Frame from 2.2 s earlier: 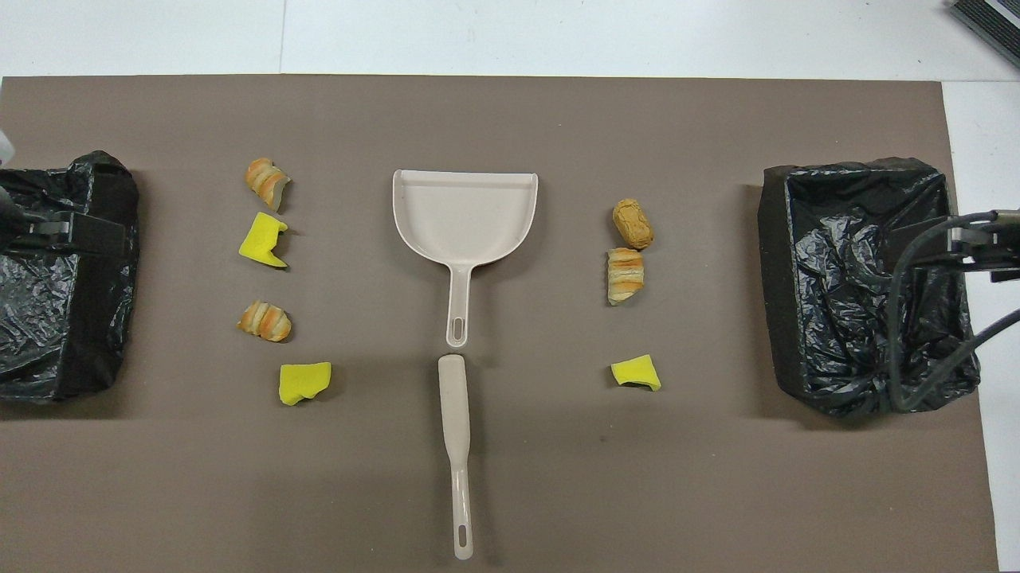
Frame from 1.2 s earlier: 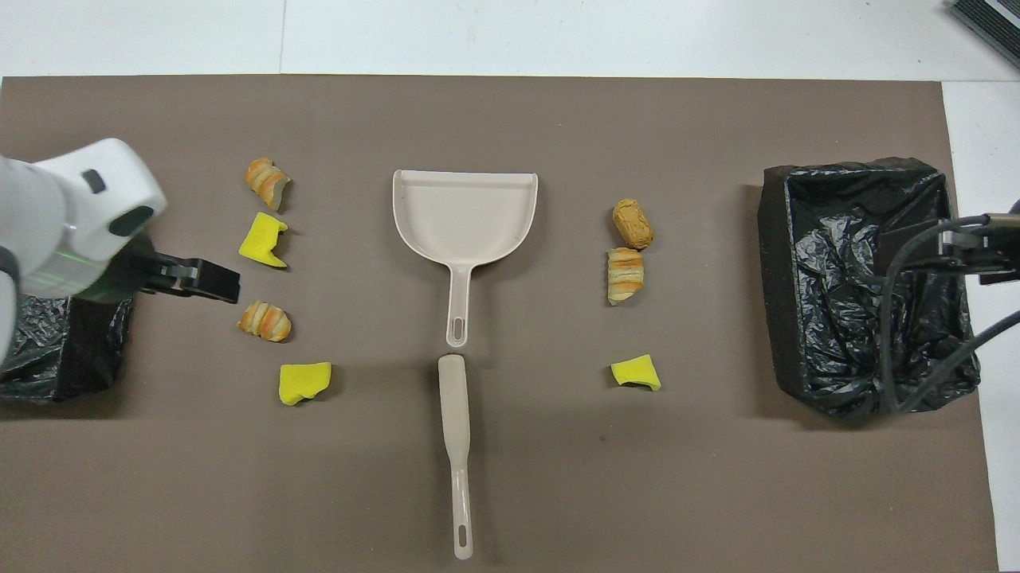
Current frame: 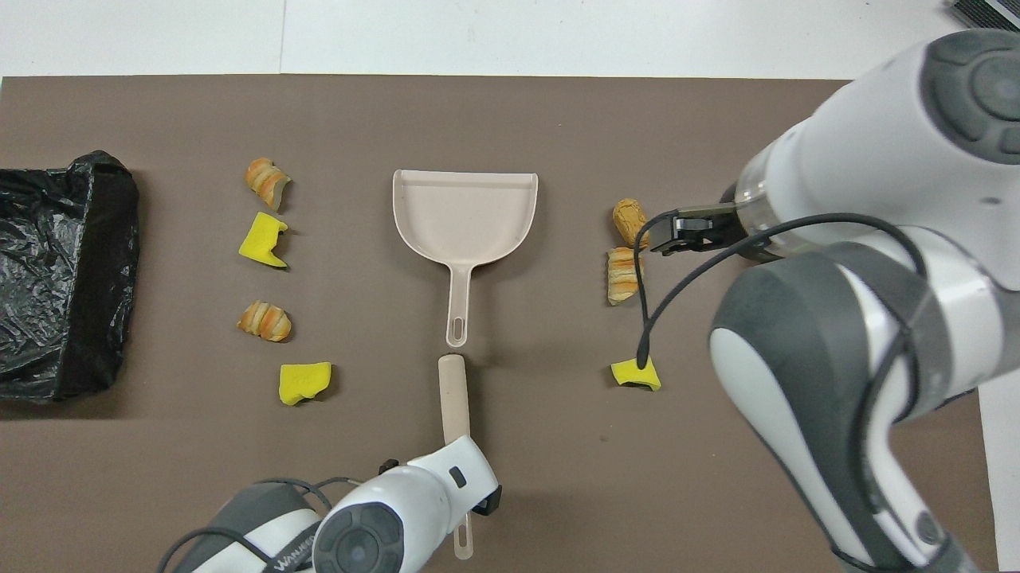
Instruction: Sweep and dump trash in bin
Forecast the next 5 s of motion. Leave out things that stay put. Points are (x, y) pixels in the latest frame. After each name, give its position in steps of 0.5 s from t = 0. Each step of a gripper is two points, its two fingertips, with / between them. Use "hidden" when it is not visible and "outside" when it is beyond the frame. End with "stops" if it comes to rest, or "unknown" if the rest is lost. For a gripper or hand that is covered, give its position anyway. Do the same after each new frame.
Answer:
beige dustpan: (464, 232) (464, 232) (464, 232) (464, 232) (464, 232) (460, 228) (438, 200) (441, 211) (467, 224) (475, 240) (480, 253)
beige hand brush: (456, 452) (456, 452) (456, 452) hidden (365, 465) (277, 401) (213, 287) (191, 218) (203, 237) (256, 271) (279, 293)
striped croissant piece: (268, 181) (268, 181) (268, 181) (268, 181) (268, 181) (268, 181) (268, 181) (268, 181) (292, 203) (345, 251) (379, 283)
L-shaped yellow sponge piece: (263, 240) (263, 240) (263, 240) (263, 240) (263, 240) (263, 240) (263, 240) (263, 240) (263, 240) (308, 281) (338, 309)
robot's left gripper: (486, 487)/(426, 472) (485, 496)/(439, 487) (464, 491)/(447, 488) (417, 515)/(399, 512) (333, 499)/(313, 498) (262, 417)/(243, 417) (210, 326)/(191, 324) (181, 249)/(164, 244) (193, 279)/(180, 269) (261, 324)/(251, 311) (259, 327)/(244, 317)
robot's right gripper: (732, 244)/(653, 246) (597, 267)/(526, 273) (504, 276)/(441, 281) (475, 290)/(420, 297) (480, 305)/(436, 309) (471, 299)/(450, 301) (494, 268)/(476, 279) (533, 241)/(524, 259) (560, 221)/(558, 241) (562, 220)/(565, 240) (564, 216)/(568, 236)

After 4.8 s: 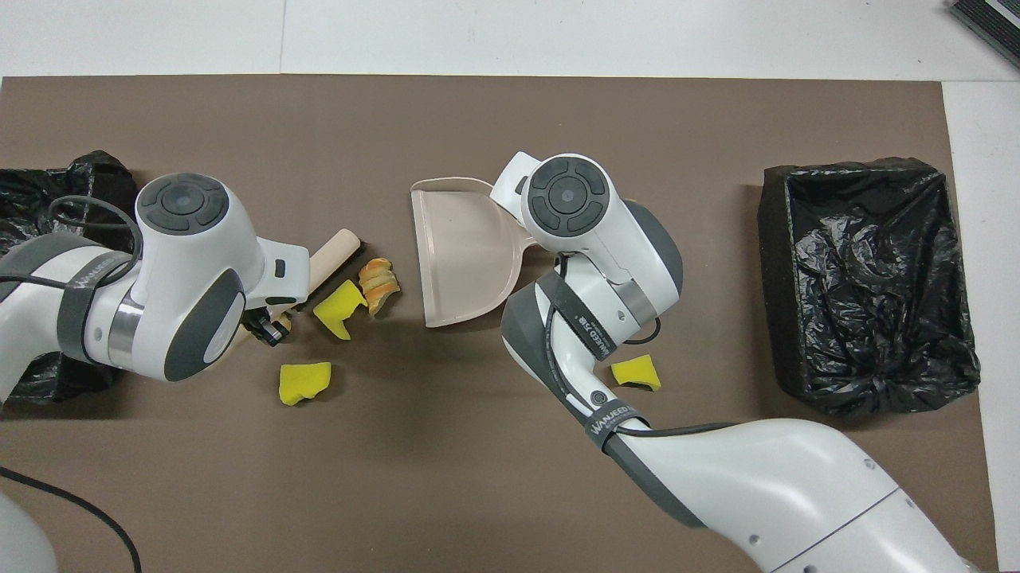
beige dustpan: (480, 250) (481, 258) (484, 270) (481, 277) (481, 277) (481, 277) (481, 277) (481, 277) (481, 277) (485, 273) (504, 256)
beige hand brush: (292, 293) (257, 293) (247, 340) (263, 400) (327, 383) (391, 365) (425, 343) (404, 319) (387, 315) (416, 332) (364, 334)
striped croissant piece: (379, 283) (379, 283) (379, 283) (379, 283) (404, 272) (429, 260) (478, 253) (477, 250) (481, 251) (498, 250) (518, 237)
L-shaped yellow sponge piece: (338, 309) (338, 309) (338, 309) (338, 309) (378, 304) (419, 299) (480, 307) (481, 307) (485, 305) (499, 295) (515, 283)
striped croissant piece: (265, 322) (265, 322) (265, 322) (265, 322) (331, 294) (398, 267) (432, 256) (432, 256) (437, 258) (459, 262) (473, 244)
yellow and green sponge piece: (304, 382) (304, 382) (304, 382) (304, 382) (357, 360) (411, 338) hidden (436, 316) (439, 316) (462, 316) (477, 299)
robot's left gripper: (261, 331)/(249, 319) (245, 338)/(226, 335) (261, 375)/(243, 383) (293, 426)/(277, 436) (358, 410)/(342, 419) (409, 396)/(393, 400) (453, 379)/(436, 381) (413, 349)/(396, 354) (409, 353)/(392, 356) (431, 358)/(414, 359) (362, 352)/(342, 353)
robot's right gripper: (563, 217)/(566, 237) (564, 215)/(570, 233) (568, 229)/(573, 248) (570, 252)/(572, 272) (570, 255)/(571, 274) (570, 255)/(571, 274) (570, 255)/(571, 274) (570, 255)/(571, 274) (570, 255)/(572, 274) (570, 255)/(572, 274) (582, 248)/(583, 267)

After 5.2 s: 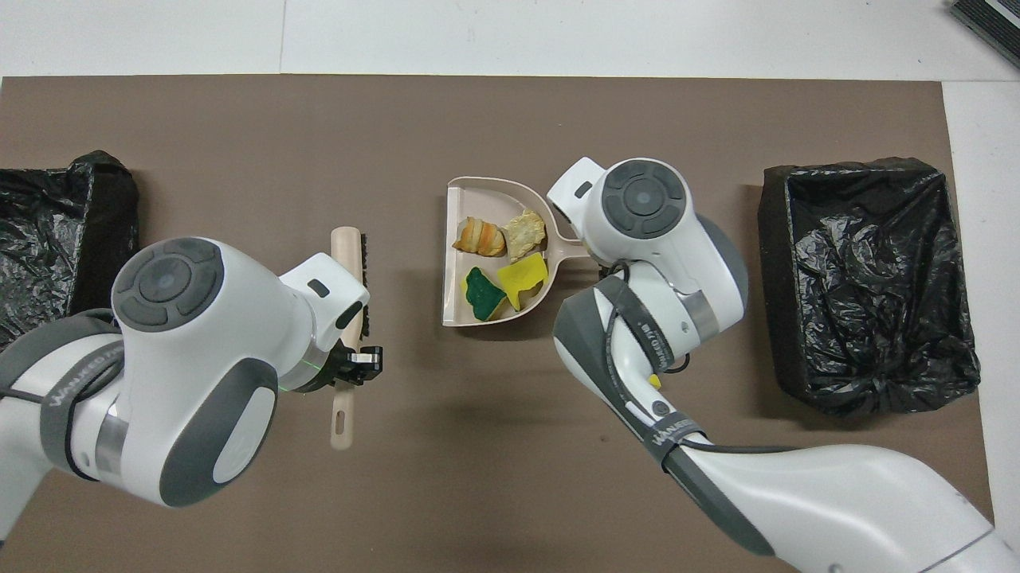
beige dustpan: (510, 250) (652, 235) (811, 239) (898, 259) (910, 267) (912, 272) (925, 272) (934, 249) (852, 217) (721, 184) (574, 170)
beige hand brush: (346, 334) (392, 422) (428, 464) (440, 474) stops
striped croissant piece: (524, 232) (667, 216) (826, 219) (911, 238) (908, 245) (854, 264) (832, 276) (832, 279) hidden hidden (832, 279)
L-shaped yellow sponge piece: (521, 279) (666, 267) (827, 271) (915, 288) (921, 293) (883, 300) (860, 305) (857, 306) hidden hidden (854, 307)
striped croissant piece: (478, 237) (615, 220) (770, 225) (851, 245) (849, 253) (818, 251) (805, 250) stops
yellow and green sponge piece: (483, 293) (622, 282) (780, 289) (866, 308) (875, 314) (844, 323) (829, 333) (829, 336) hidden hidden (829, 336)
robot's left gripper: (358, 375)/(339, 377) (402, 466)/(383, 467) (450, 505)/(432, 507) (457, 506)/(427, 512) (444, 427)/(385, 449) (381, 341)/(318, 350) (296, 262)/(227, 268) (209, 257)/(132, 259) (194, 257)/(113, 260) stops
robot's right gripper: (606, 237)/(607, 257) (752, 225)/(752, 247) (951, 218)/(951, 243) outside outside outside outside outside (989, 224)/(981, 254) (825, 261)/(802, 280) (603, 268)/(578, 273)

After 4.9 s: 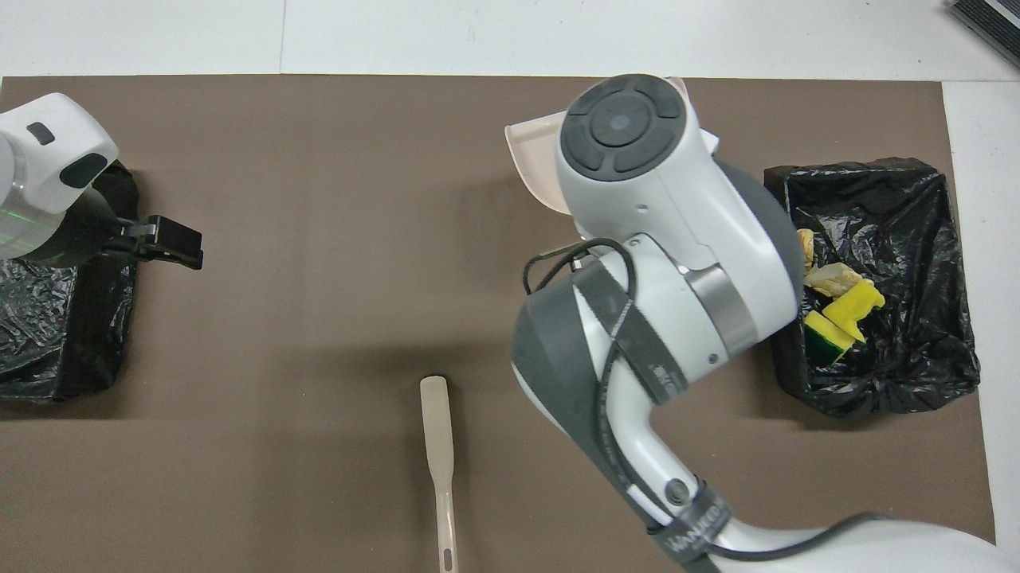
beige dustpan: (602, 159) (472, 206) (435, 227) (432, 231) (429, 235) (429, 236) (429, 236) (429, 236) (434, 235) (432, 228) (402, 204)
robot's left gripper: (194, 257)/(113, 260) (190, 256)/(109, 259) (180, 248)/(99, 252) (187, 216)/(109, 221) (205, 195)/(131, 199) (226, 176)/(155, 179) (329, 194)/(266, 192) (443, 278)/(384, 273) (452, 316)/(403, 312) (438, 313)/(417, 311) (405, 284)/(384, 283)
robot's right gripper: (645, 264)/(620, 271) (475, 294)/(452, 295) (442, 310)/(421, 311) (444, 309)/(423, 310) (441, 313)/(420, 314) (454, 287)/(413, 288) (581, 217)/(507, 203) (765, 169)/(685, 151) (919, 179)/(830, 163) (918, 261)/(827, 248) (916, 274)/(827, 261)

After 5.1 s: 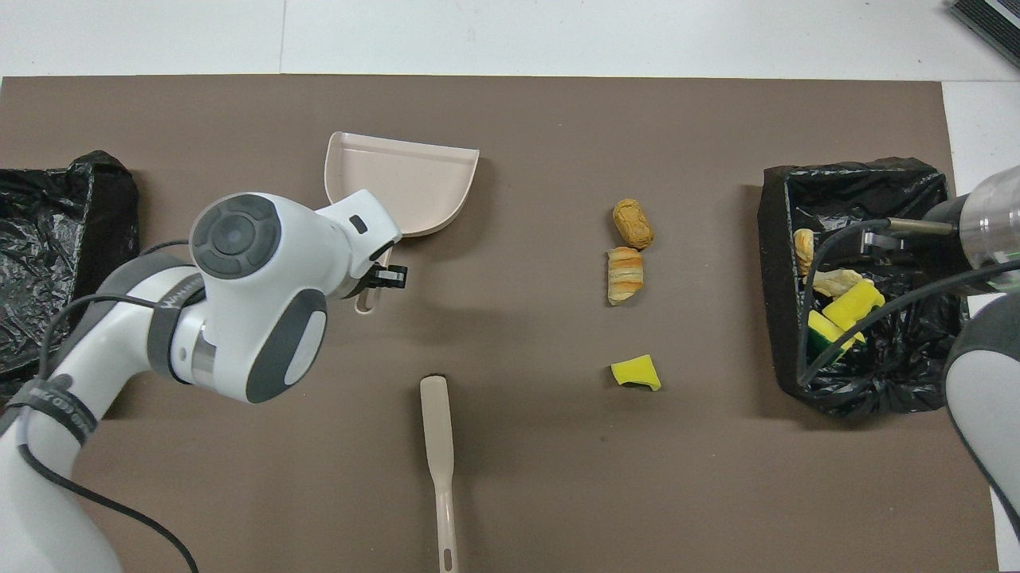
beige dustpan: (395, 199) (333, 188) (283, 204) (272, 227) (268, 248) (268, 250) (271, 251) (271, 251) (274, 249) (329, 252) (371, 263)
beige hand brush: (441, 474) (441, 474) (441, 474) (441, 474) (441, 474) (441, 474) (441, 474) (455, 455) (480, 423) (578, 395) (647, 413)
robot's left gripper: (384, 276)/(363, 273) (279, 262)/(260, 252) (202, 269)/(187, 255) (169, 280)/(160, 262) (163, 292)/(156, 273) (163, 295)/(157, 276) (167, 294)/(160, 275) (167, 294)/(160, 275) (169, 291)/(162, 272) (241, 284)/(235, 264) (271, 295)/(266, 275)
robot's right gripper: (914, 273)/(825, 261) (764, 297)/(678, 294) (587, 371)/(511, 369) (511, 445)/(443, 444) (472, 503)/(416, 506) (477, 553)/(423, 558) (470, 558)/(431, 560) (453, 531)/(436, 532) (484, 476)/(467, 475) (578, 427)/(561, 422) (639, 476)/(622, 467)

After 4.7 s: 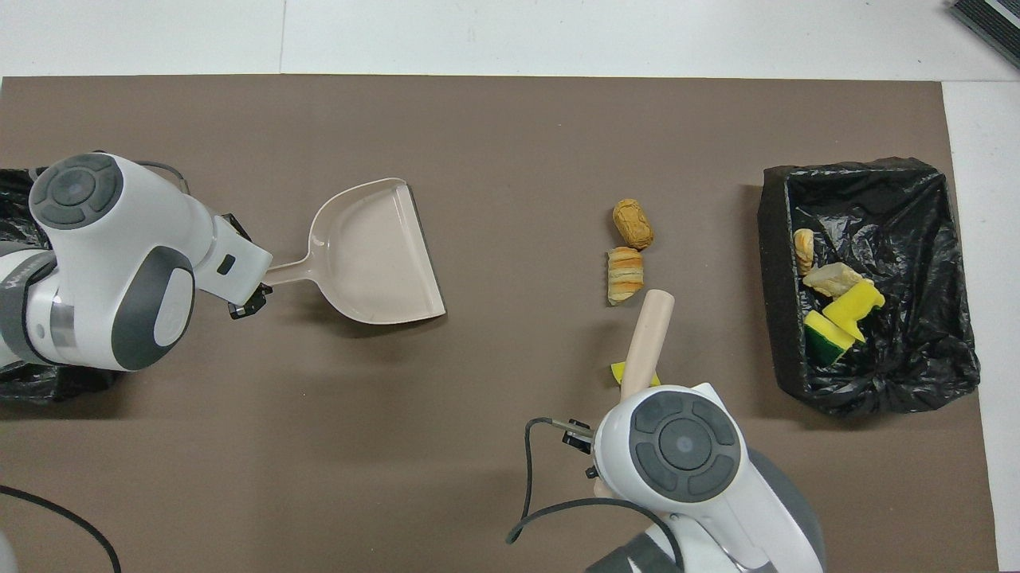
beige dustpan: (362, 256) (381, 269) (414, 288) (417, 283) (420, 278) (430, 289) (436, 291) (446, 295) (447, 302) (444, 307) (441, 310)
beige hand brush: (631, 393) (663, 433) (619, 411) (591, 339) (572, 308) (600, 296) (666, 280) (709, 286) (669, 301) (576, 323) (523, 341)
golden brown bread piece: (633, 223) (633, 223) (633, 223) (635, 221) (636, 221) (636, 221) (636, 221) (636, 221) (607, 227) (537, 236) (502, 236)
striped bread roll piece: (625, 274) (625, 274) (625, 274) (619, 263) (614, 260) (614, 259) (614, 259) (614, 259) (597, 269) (530, 297) (464, 318)
small yellow sponge piece: (636, 372) (636, 372) (636, 369) (598, 307) hidden (583, 299) (583, 299) (583, 299) (577, 311) (537, 339) (486, 357)
robot's left gripper: (263, 287)/(258, 268) (285, 300)/(281, 280) (321, 324)/(316, 304) (324, 317)/(318, 297) (330, 318)/(323, 298) (341, 326)/(336, 306) (345, 330)/(339, 310) (362, 339)/(355, 319) (360, 347)/(353, 327) stops
robot's right gripper: (620, 454)/(601, 446) (642, 493)/(626, 482) (596, 466)/(581, 455) (558, 383)/(544, 373) (557, 369)/(540, 363) (608, 354)/(590, 354) (698, 331)/(680, 334) (739, 334)/(722, 337) (701, 346)/(685, 349) (584, 379)/(568, 382) (522, 409)/(505, 412)

